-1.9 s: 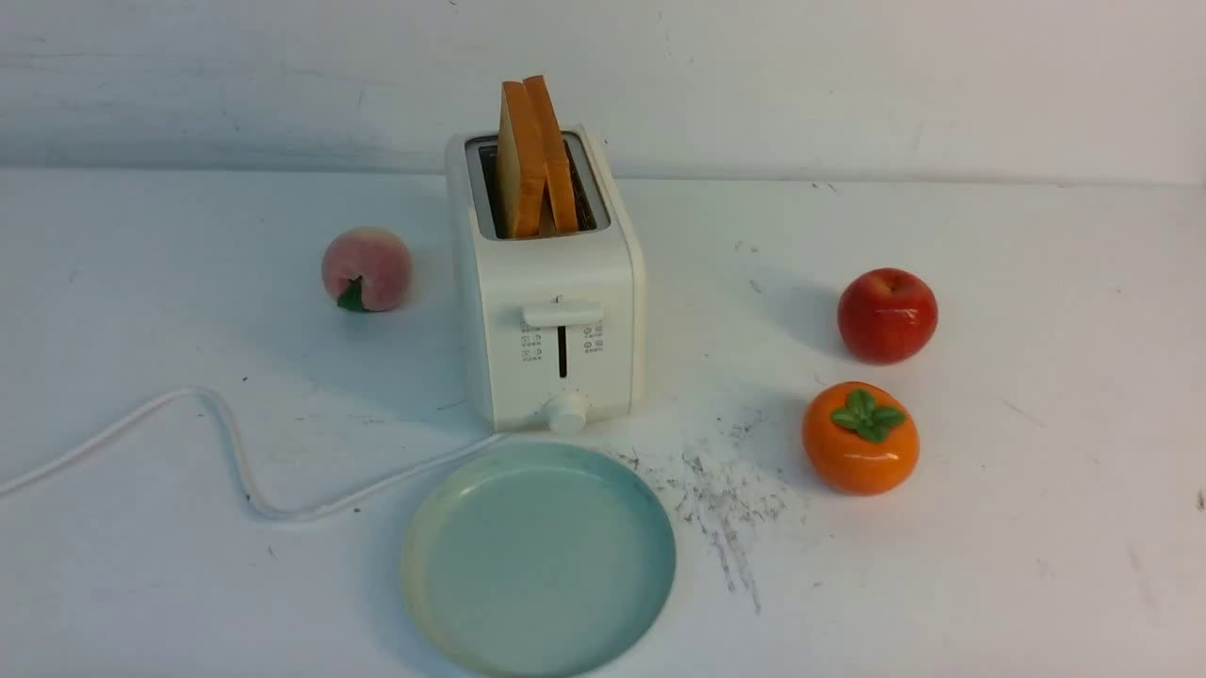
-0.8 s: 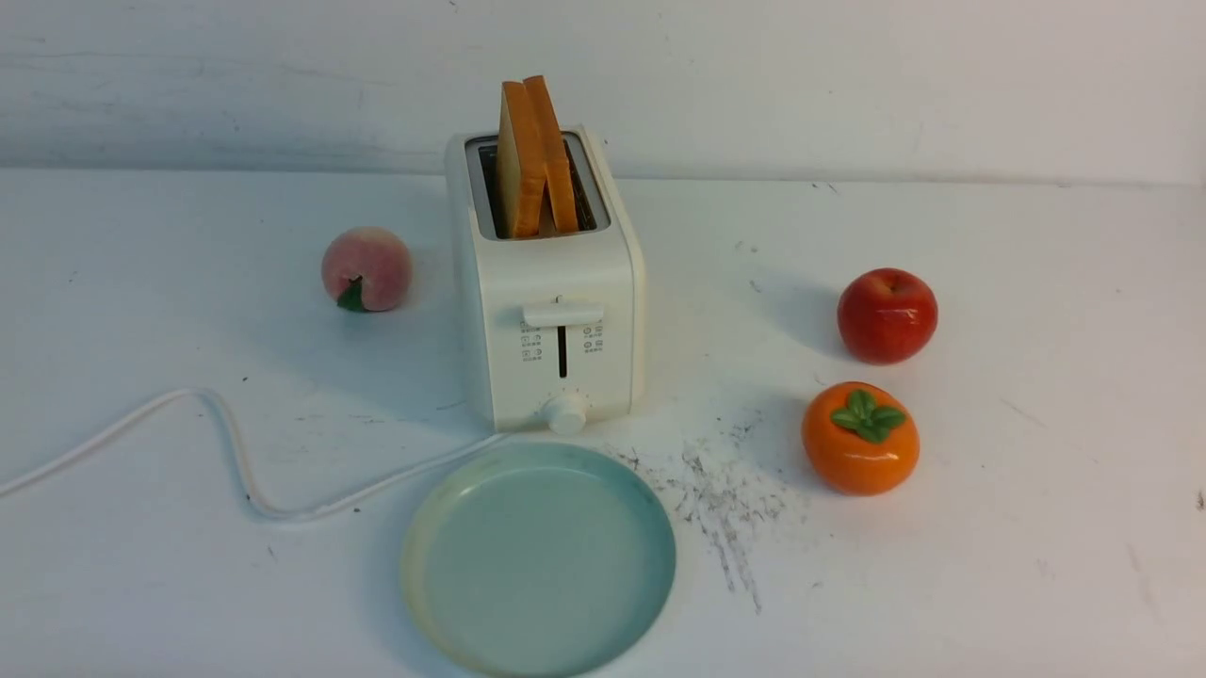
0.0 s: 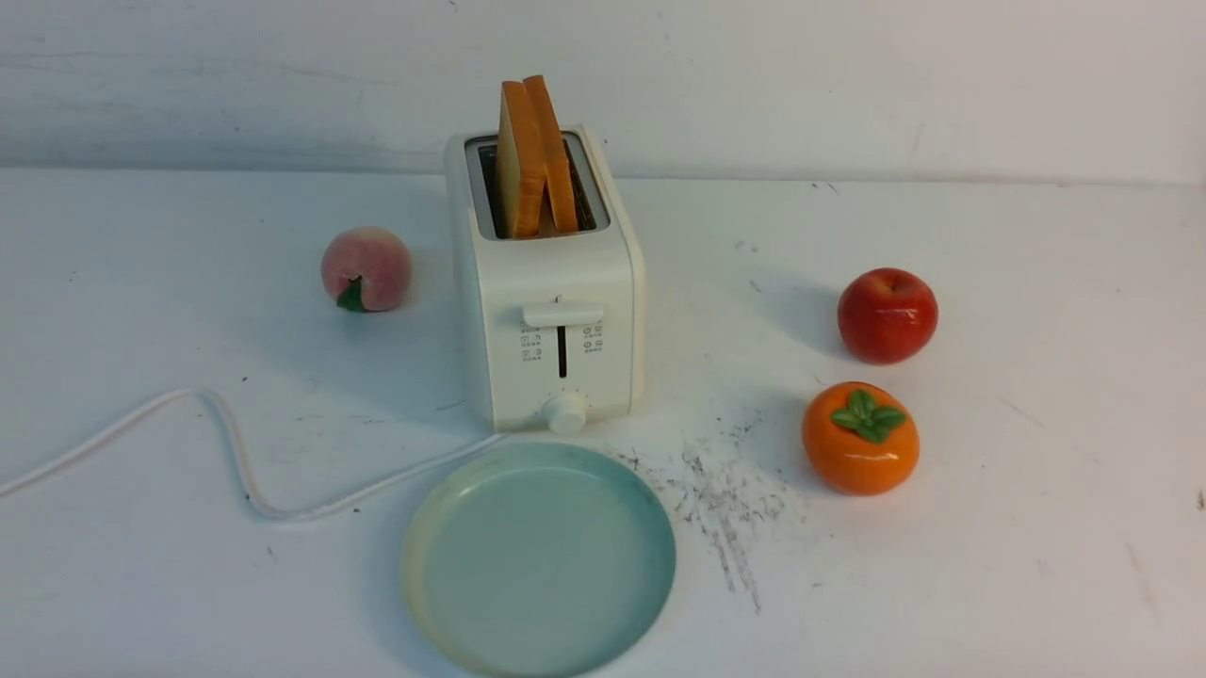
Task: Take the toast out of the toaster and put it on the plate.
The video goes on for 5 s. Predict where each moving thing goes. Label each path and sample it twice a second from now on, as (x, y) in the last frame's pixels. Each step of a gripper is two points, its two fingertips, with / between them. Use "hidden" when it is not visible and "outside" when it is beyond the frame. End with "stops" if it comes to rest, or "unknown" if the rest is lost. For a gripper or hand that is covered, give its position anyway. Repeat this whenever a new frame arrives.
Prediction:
robot's left gripper: outside outside/(73, 648) outside/(68, 644) outside/(68, 645) outside outside outside outside outside outside outside
robot's right gripper: outside outside outside outside (938, 360)/(940, 360) (668, 301)/(670, 300) (584, 145)/(589, 144) (557, 154)/(598, 142) (532, 156)/(579, 142) (523, 147)/(570, 134) (520, 124)/(570, 109)

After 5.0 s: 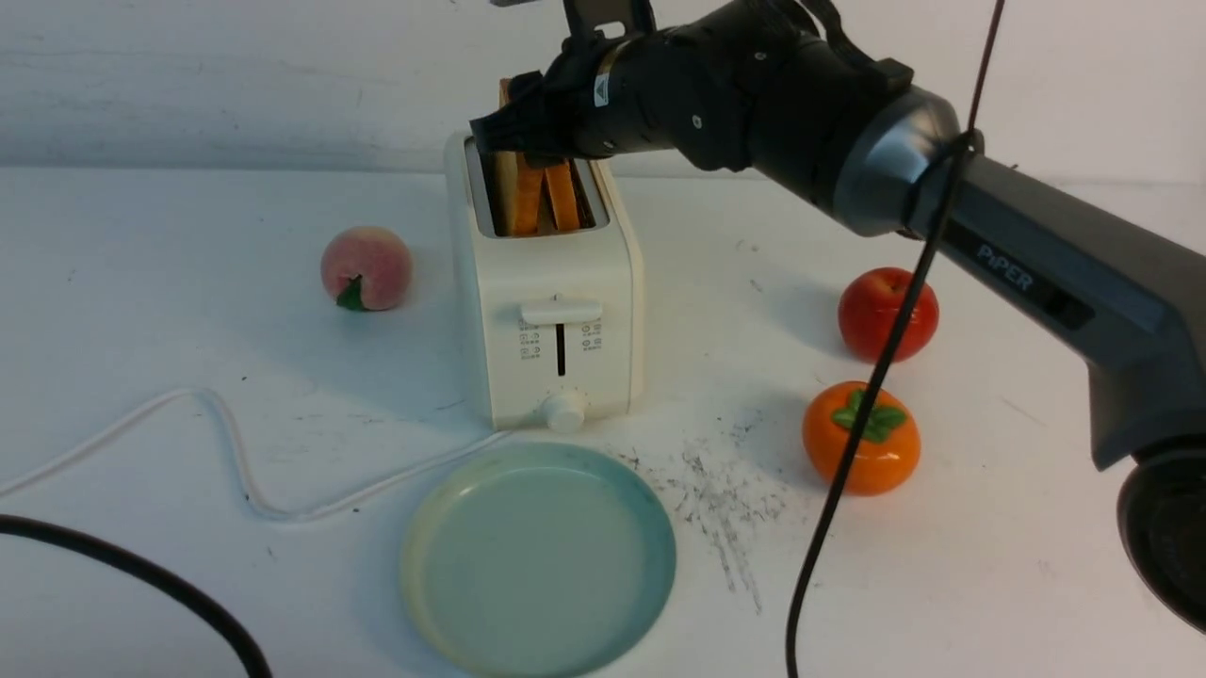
robot's right gripper: (520, 124)/(570, 109) (521, 147)/(567, 132) (555, 138)/(555, 138) (559, 145)/(568, 142) (543, 170)/(589, 156) (549, 191)/(595, 178) (512, 220)/(559, 205) (544, 204)/(588, 180) (555, 186)/(599, 162) (555, 155)/(606, 133) (549, 153)/(628, 120)

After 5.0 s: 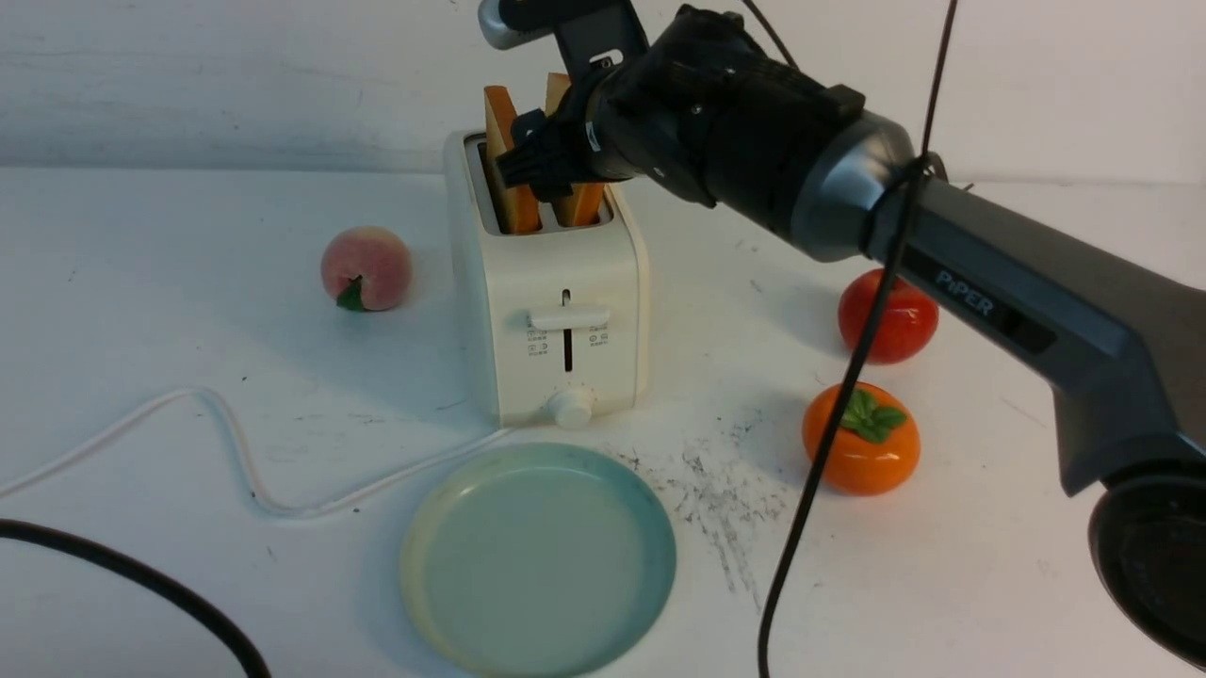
slice of toast: (575, 158) (569, 164) (569, 166) (597, 109) (795, 17) (649, 267) (503, 518) (525, 538) (546, 557) stops
robot's left gripper: outside outside outside outside outside outside outside outside outside (256, 669)/(274, 658) (331, 267)/(331, 267)
robot's right gripper: (549, 153)/(628, 120) (561, 141)/(639, 105) (555, 184)/(627, 157) (578, 138)/(596, 132) outside (759, 371)/(780, 364) (515, 468)/(532, 465) (513, 514)/(555, 502) (548, 459)/(621, 413) (899, 295)/(922, 288) (1194, 449)/(1194, 448)

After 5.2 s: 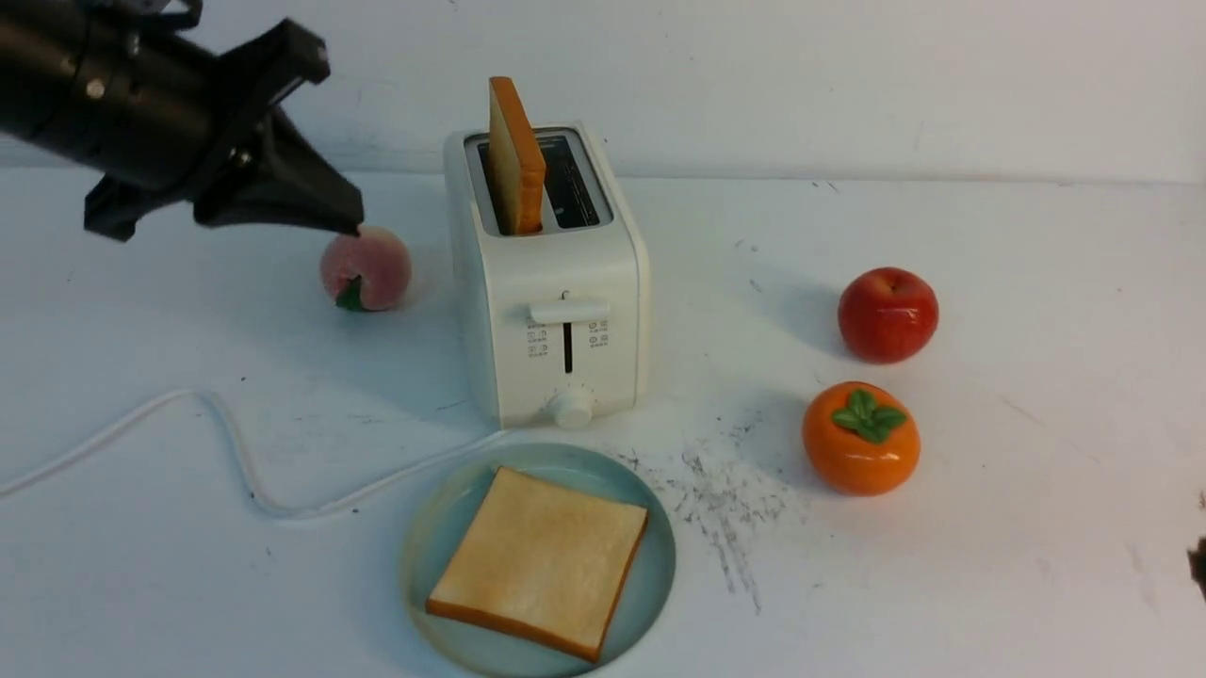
slice of toast: (539, 563) (539, 563) (539, 563) (539, 563) (539, 563) (539, 563) (539, 563) (539, 563) (539, 563) (547, 557) (561, 545)
slice of toast: (516, 160) (516, 160) (516, 160) (516, 160) (516, 160) (515, 92) (521, 69) (544, 254) (568, 439) (576, 499) (578, 505)
pale green plate: (539, 559) (539, 559) (539, 559) (539, 559) (539, 559) (539, 559) (539, 559) (539, 559) (539, 559) (546, 553) (560, 542)
robot's left gripper: (358, 217)/(358, 217) (479, 132)/(479, 132) (537, 185)/(546, 183) (499, 158)/(555, 148) (516, 176)/(570, 170) (521, 172)/(539, 171) outside (484, 489)/(507, 489) (537, 489)/(556, 485) (547, 511)/(566, 507) (530, 531)/(563, 526)

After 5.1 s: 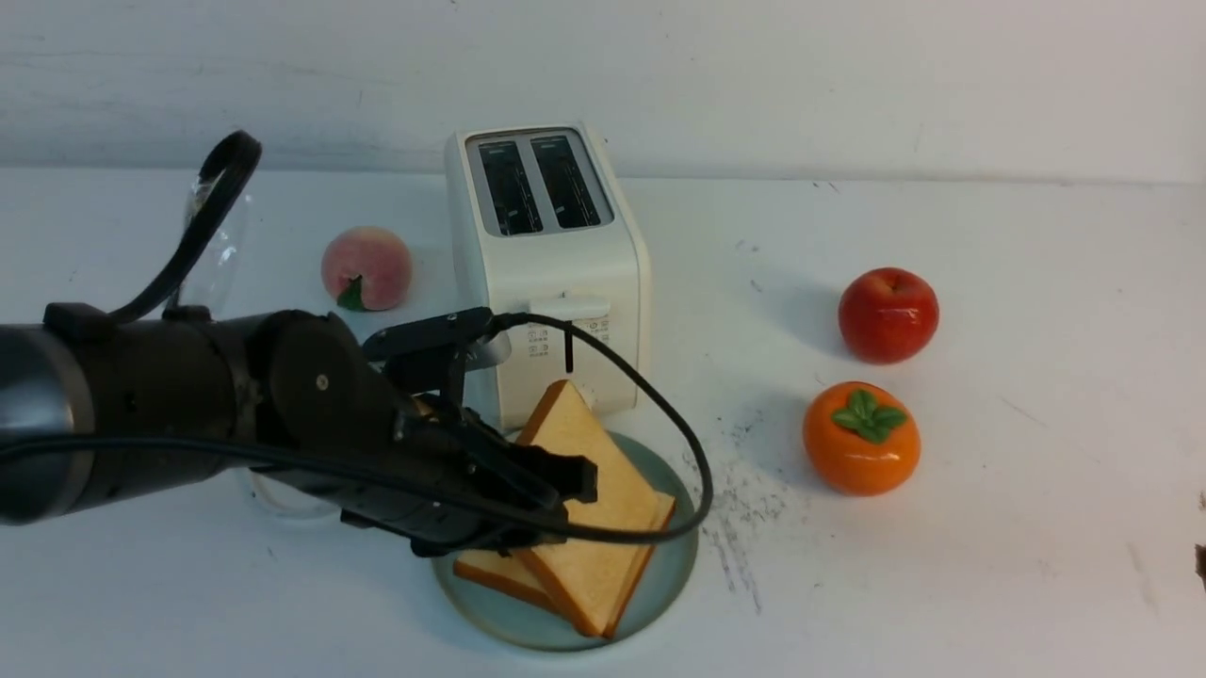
slice of toast: (565, 542) (559, 539) (545, 536) (535, 539) (530, 541) (548, 538) (563, 537) stops
slice of toast: (579, 507) (537, 509) (477, 504) (485, 485) (533, 439) (551, 494) (550, 511) (539, 525) stops
pale green plate: (563, 539) (558, 539) (545, 539) (535, 539) (531, 541) (544, 540) (560, 539) stops
robot's left gripper: (518, 534)/(565, 528) (460, 540)/(525, 537) (367, 539)/(435, 535) (376, 474)/(396, 472) (479, 460)/(498, 455) (509, 527)/(527, 523) (423, 538)/(503, 540) (407, 493)/(445, 495) (445, 442)/(445, 442) (438, 449)/(438, 449) (431, 448)/(431, 448)
robot's right gripper: outside outside outside outside (1204, 565)/outside (1204, 570)/outside (1203, 571)/outside outside outside outside outside

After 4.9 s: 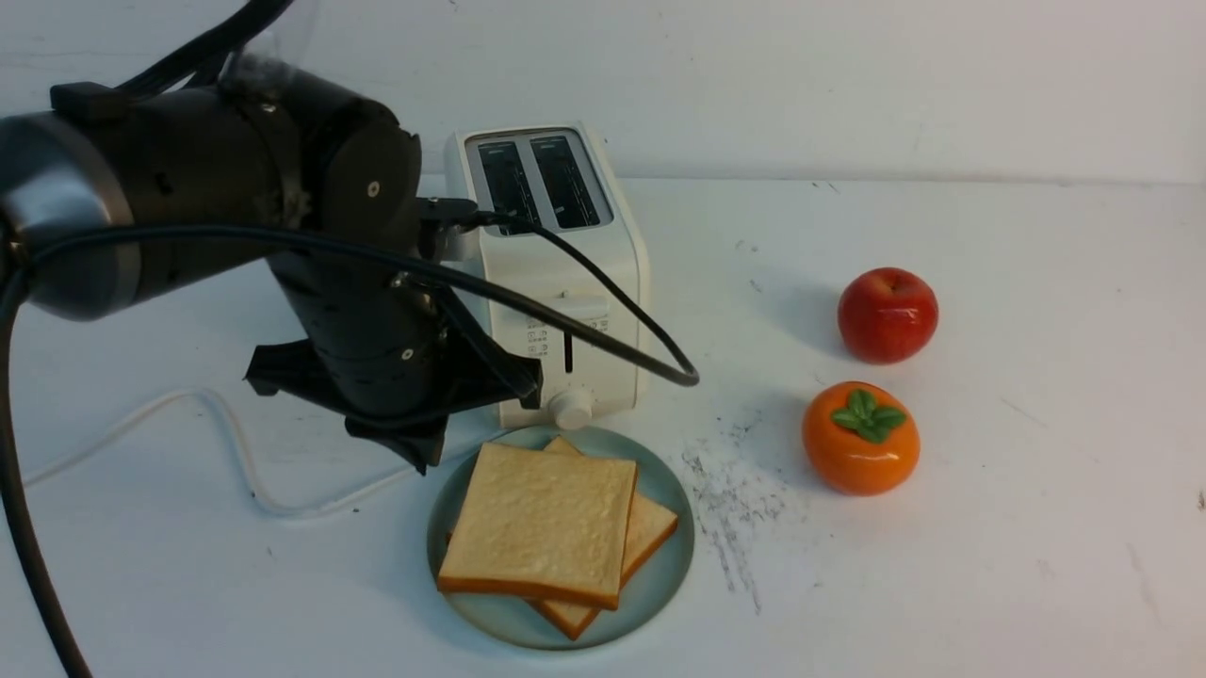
robot's left gripper: (431, 449)/(431, 449) (433, 446)/(433, 446) (444, 439)/(444, 439) (336, 287)/(336, 287) outside outside outside (107, 666)/(111, 667) outside outside outside

